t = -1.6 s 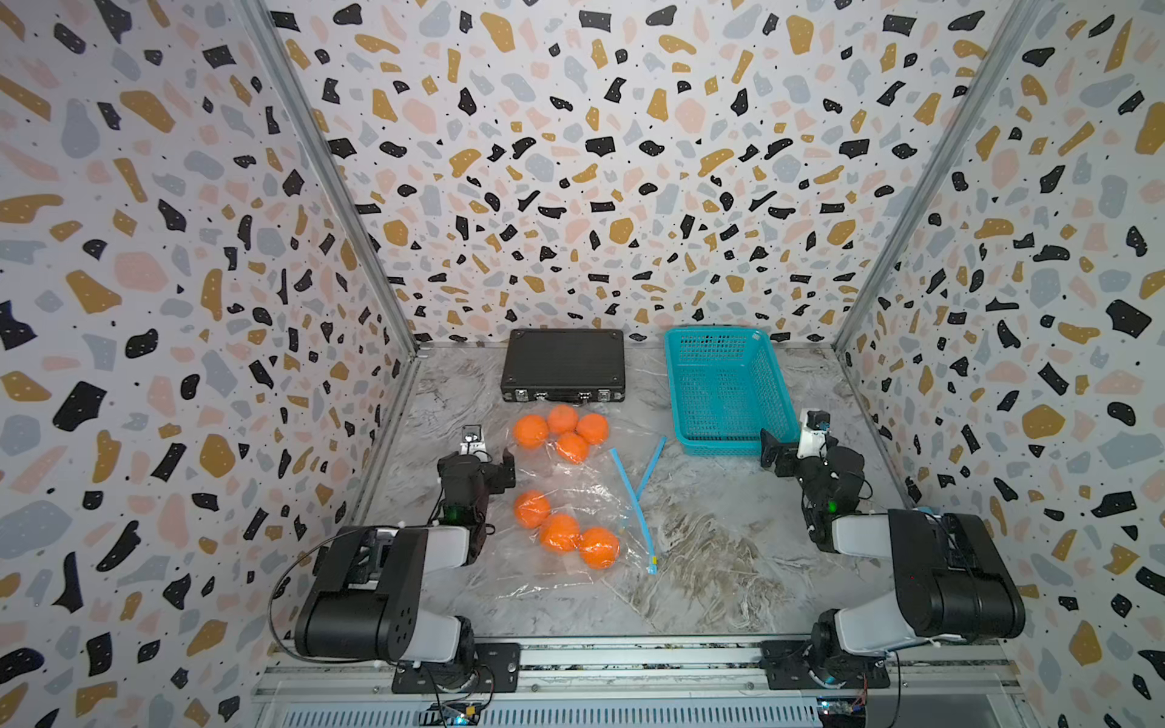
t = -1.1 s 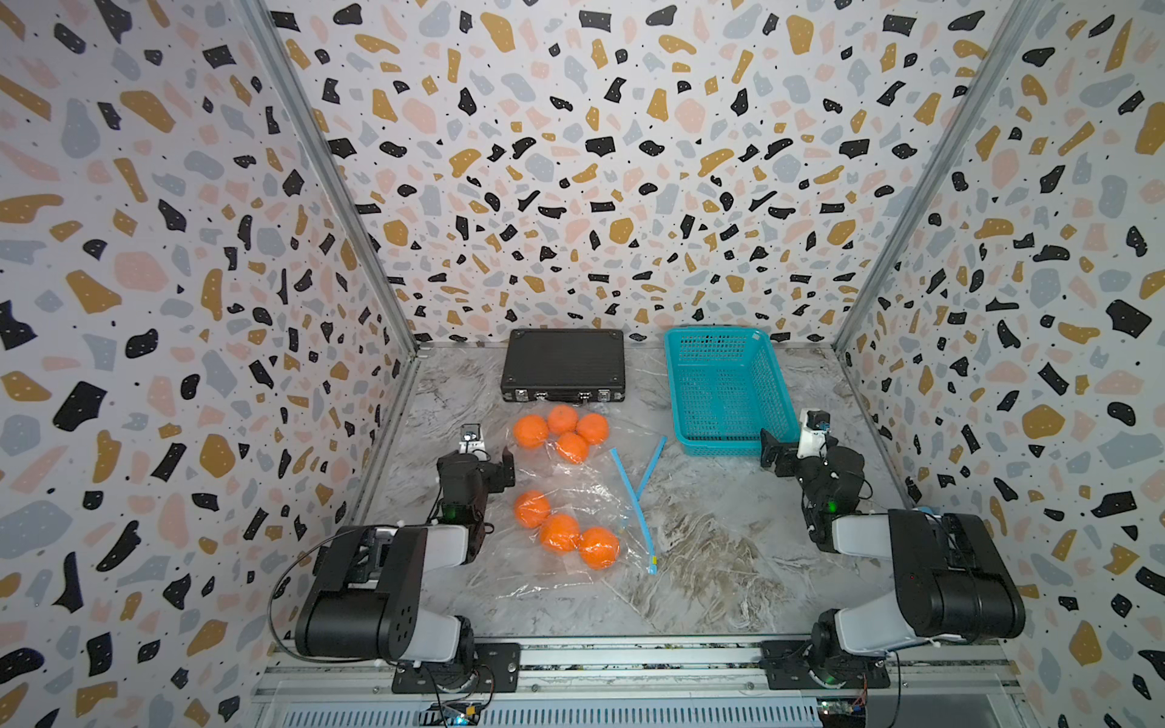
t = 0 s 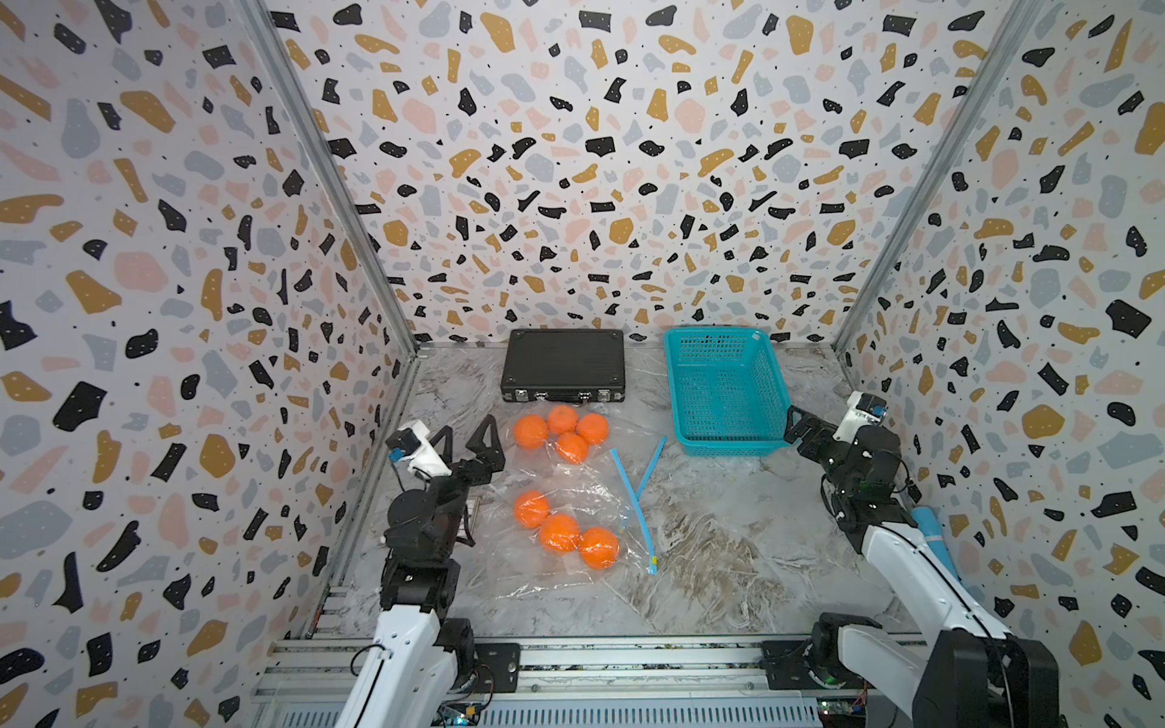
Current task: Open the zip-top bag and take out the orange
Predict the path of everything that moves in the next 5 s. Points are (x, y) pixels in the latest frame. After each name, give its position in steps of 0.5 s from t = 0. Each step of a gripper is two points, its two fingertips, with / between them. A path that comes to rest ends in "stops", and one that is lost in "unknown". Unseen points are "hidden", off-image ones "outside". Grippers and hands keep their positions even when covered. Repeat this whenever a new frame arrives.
teal plastic basket: (728, 388) (731, 392) (733, 396) (735, 400) (739, 409) (742, 419) stops
robot's left gripper: (450, 428)/(491, 417) (618, 382)/(649, 382) (664, 405)/(689, 402) (692, 438)/(709, 438) (688, 469)/(719, 472) (632, 486)/(670, 489) (620, 573)/(649, 559) (623, 583)/(649, 564) (630, 565)/(650, 550) (651, 549)/(655, 545) (625, 557)/(626, 557)
robot's right gripper: (793, 408)/(831, 427) (786, 381)/(814, 398) (780, 422)/(803, 431) (786, 445)/(801, 452) (792, 465)/(821, 480) (777, 458)/(801, 468) (690, 504)/(710, 502) (669, 500)/(689, 496) (663, 502)/(683, 497) (664, 504)/(684, 499) (654, 493)/(674, 480)

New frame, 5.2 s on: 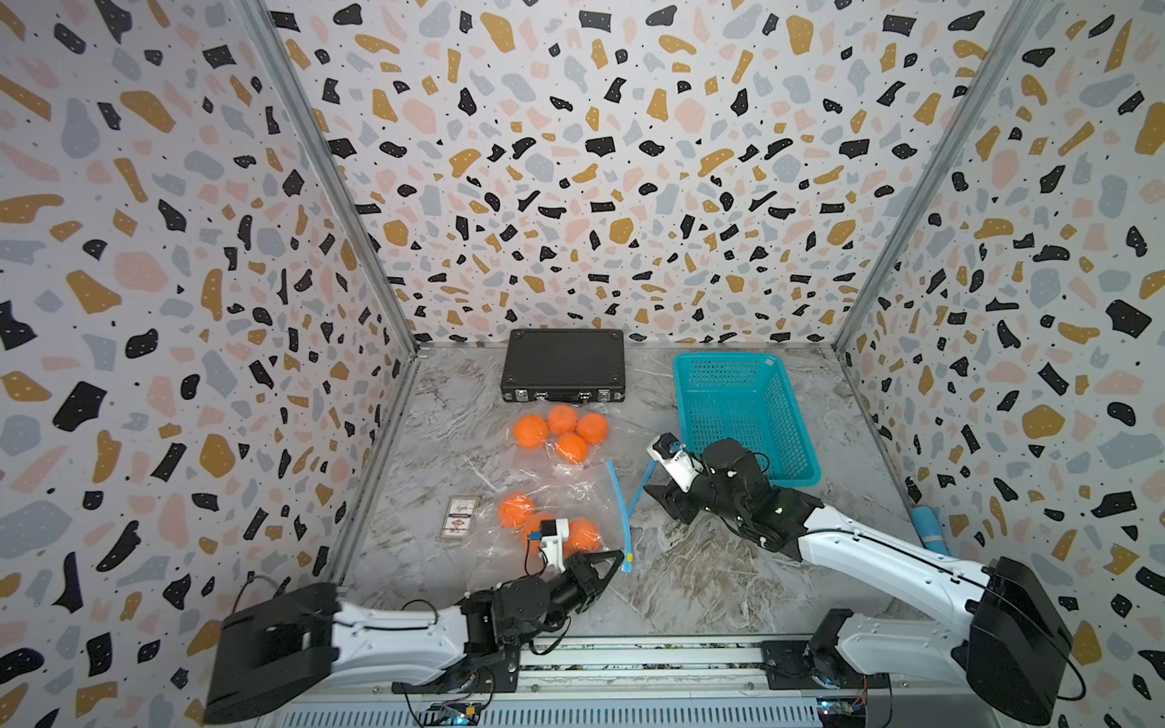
clear zip-top bag with blue seal: (557, 521) (550, 524) (550, 524) (550, 524) (550, 524) (550, 524) (553, 526) (551, 523) (553, 515) (565, 494) (559, 507)
orange: (582, 537) (575, 546) (577, 544) (579, 541) (579, 541) (579, 542) (584, 541) (575, 535) (575, 522) (607, 496) (590, 517)
orange: (544, 528) (542, 537) (543, 536) (544, 535) (544, 535) (544, 535) (549, 537) (540, 532) (541, 525) (573, 517) (554, 530)
robot's left gripper: (621, 553)/(621, 552) (590, 556)/(592, 555) (589, 555)/(591, 553) (595, 556)/(597, 555) (594, 555)/(598, 553) (591, 559)/(604, 548) (606, 562)/(613, 554) (604, 558)/(605, 557) (583, 548)/(583, 547) (580, 561)/(580, 561) (580, 560)/(599, 544)
robot's right gripper: (645, 488)/(663, 466) (623, 520)/(628, 491) (615, 575)/(615, 549) (602, 560)/(603, 545) (601, 558)/(602, 551) (605, 559)/(605, 555) (609, 559)/(609, 554) (611, 551)/(611, 547) (602, 517)/(602, 513) (636, 466)/(637, 462) (613, 503)/(614, 499)

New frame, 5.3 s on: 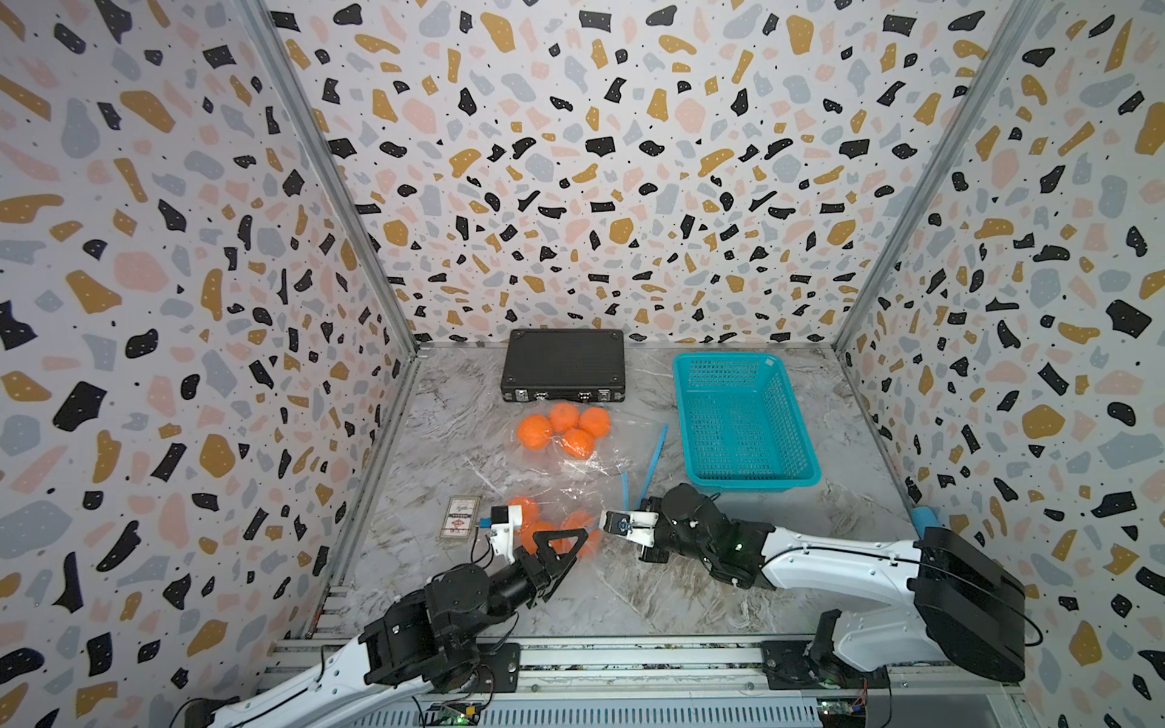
orange: (581, 530) (570, 533) (572, 532) (566, 525) (565, 514) (567, 510) (580, 504) (578, 511) hidden hidden hidden
robot's left gripper: (575, 555)/(587, 533) (579, 562)/(586, 538) (577, 548)/(577, 547) (565, 543)/(565, 543) (564, 546)/(564, 545) (566, 550)/(567, 550) (552, 527)/(580, 530) (577, 491)/(615, 506) (591, 492)/(625, 508) (595, 497)/(619, 508) (607, 502)/(614, 505)
robot's right gripper: (617, 522)/(617, 518) (611, 528)/(612, 524) (613, 531)/(614, 527) (607, 507)/(608, 503) (620, 473)/(621, 469) (625, 464)/(626, 460) (632, 461)/(633, 457) (635, 473)/(636, 469) (636, 480)/(637, 476) stops

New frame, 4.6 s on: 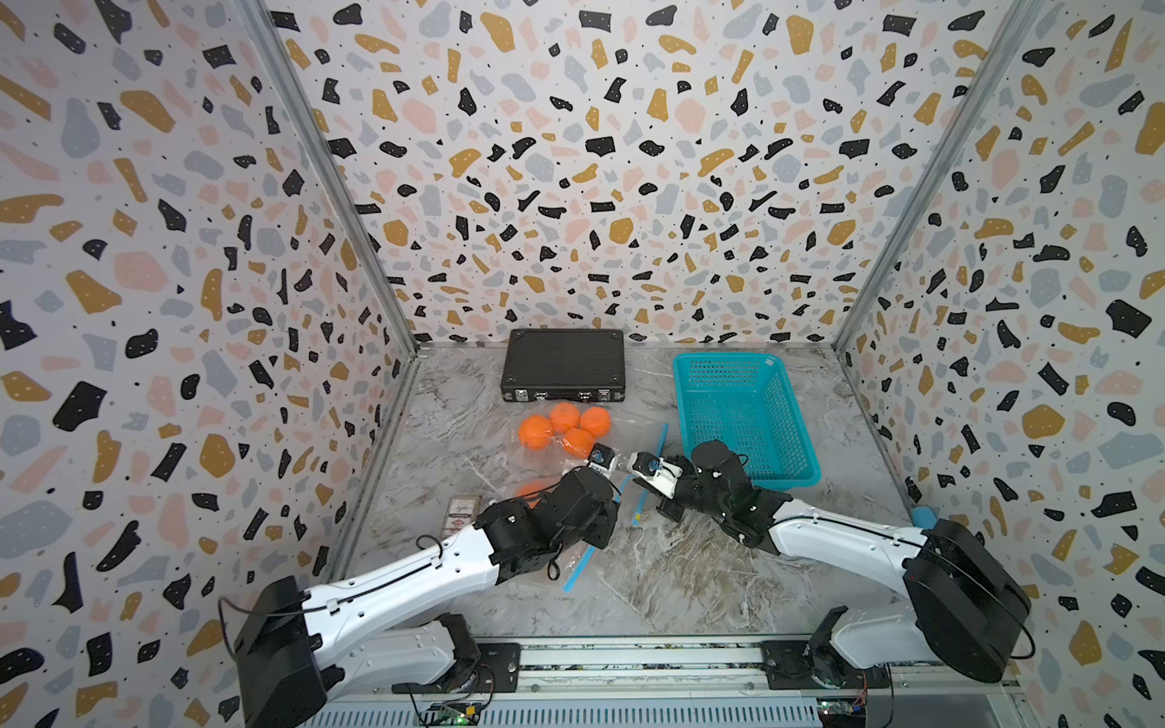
clear zip-top bag with blue seal: (552, 510) (551, 512) (550, 515) (550, 519) (550, 521) (551, 521) (549, 519) (548, 519) (549, 519) (557, 522) (570, 528)
robot's left gripper: (596, 497)/(618, 507) (608, 500)/(612, 502) (606, 504)/(608, 504) (612, 504)/(614, 504) (611, 505)/(612, 505) (611, 504)/(613, 504) (604, 497)/(605, 497) (599, 494)/(600, 494) (604, 498)/(606, 498) (607, 497)/(608, 497) (591, 496)/(593, 496)
robot's right gripper: (636, 480)/(637, 477) (635, 483)/(637, 479) (634, 492)/(644, 475) (626, 531)/(637, 508) (614, 517)/(627, 494) (603, 513)/(616, 492) (605, 504)/(605, 504) (620, 506)/(629, 492) (609, 502)/(620, 491) (609, 488)/(610, 487) (632, 497)/(633, 497)

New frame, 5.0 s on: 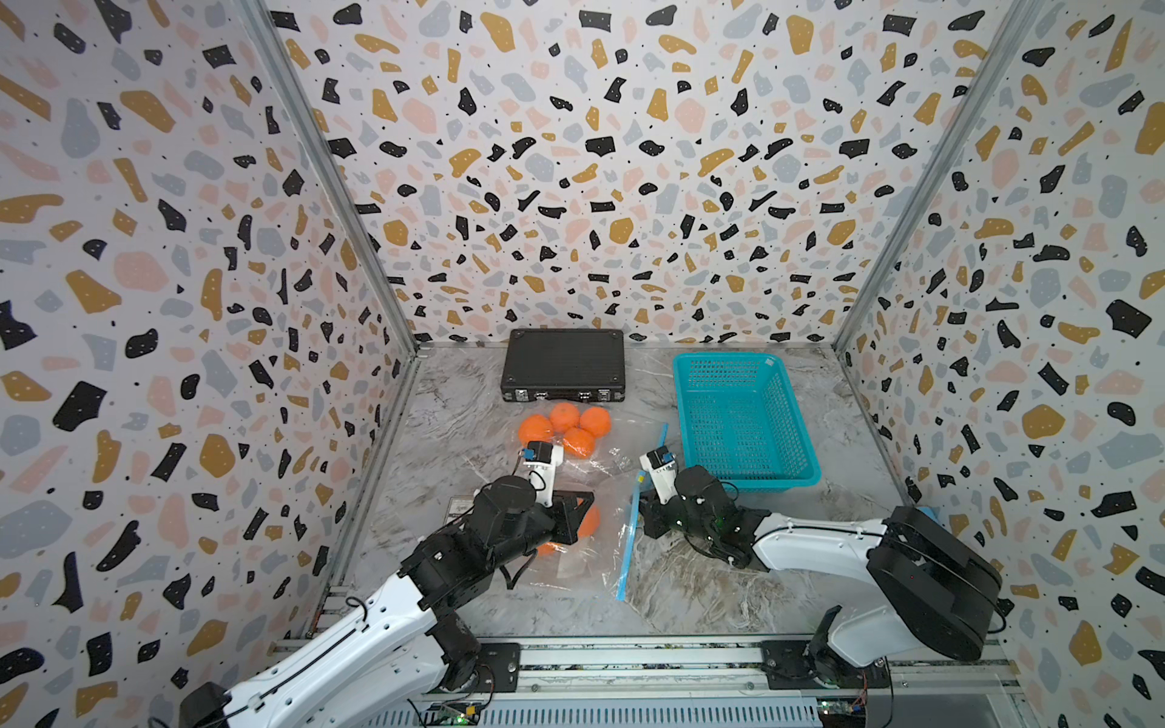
robot's left gripper: (591, 496)/(593, 496) (588, 502)/(619, 506) (612, 520)/(643, 532) (623, 510)/(624, 510) (609, 518)/(610, 519) (616, 515)/(618, 515) (619, 510)/(620, 510) (616, 507)/(617, 507) (559, 496)/(591, 498) (541, 504)/(571, 502) (545, 505)/(564, 503)
robot's right gripper: (632, 497)/(633, 497) (644, 511)/(645, 510) (640, 512)/(642, 510) (637, 510)/(639, 509) (639, 504)/(648, 497) (620, 522)/(622, 519) (611, 515)/(613, 512) (592, 515)/(596, 510) (582, 508)/(596, 495) (565, 507)/(585, 491) (554, 506)/(575, 491)

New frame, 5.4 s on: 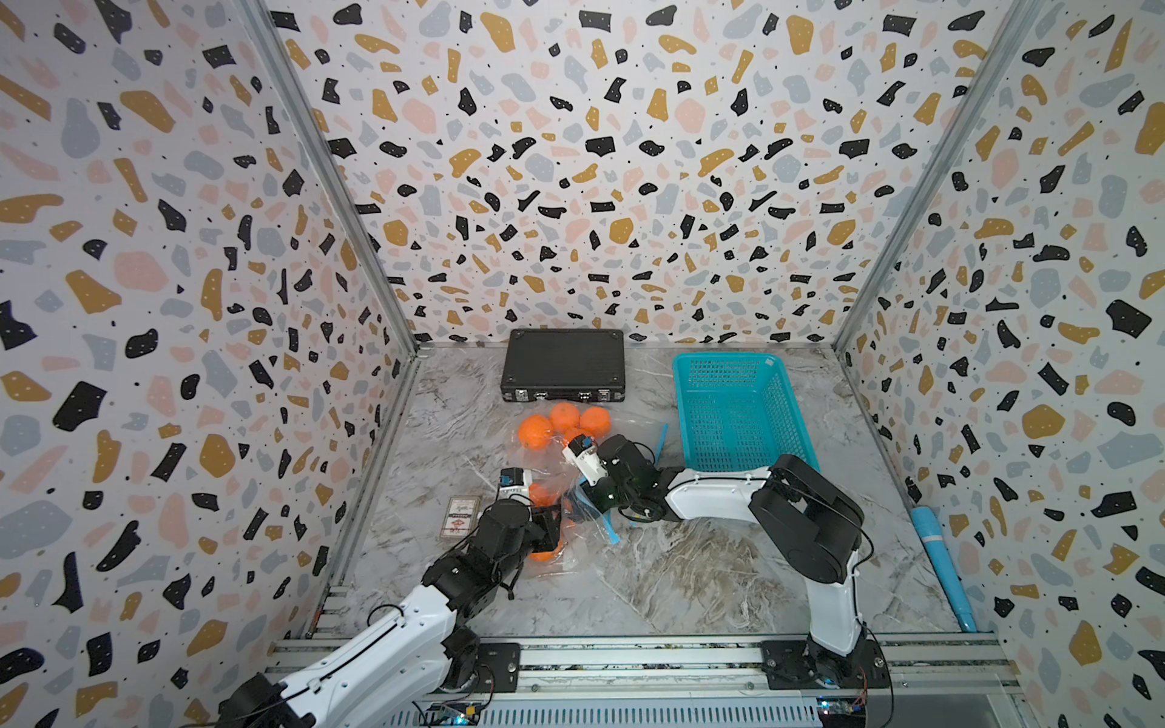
clear zip-top bag with blue seal: (557, 519) (564, 526) (572, 528) (578, 529) stops
orange: (581, 510) (612, 528) (632, 515) (664, 491) (690, 472) (715, 455) stops
robot's left gripper: (545, 510)/(561, 508) (553, 504)/(562, 503) (551, 507)/(560, 506) (548, 510)/(563, 508) (558, 491)/(592, 491) (590, 486)/(625, 494) (589, 489)/(624, 497) (585, 486)/(621, 495) (555, 492)/(594, 497) (526, 511)/(552, 507) (530, 510)/(539, 508)
robot's right gripper: (555, 508)/(575, 494) (598, 530)/(620, 516) (617, 512)/(641, 498) (650, 490)/(677, 478) (700, 435)/(730, 435) (700, 443)/(726, 451) (701, 462)/(725, 473) (698, 452)/(734, 466) (717, 429)/(758, 436) (663, 496)/(684, 487) (641, 526)/(652, 517)

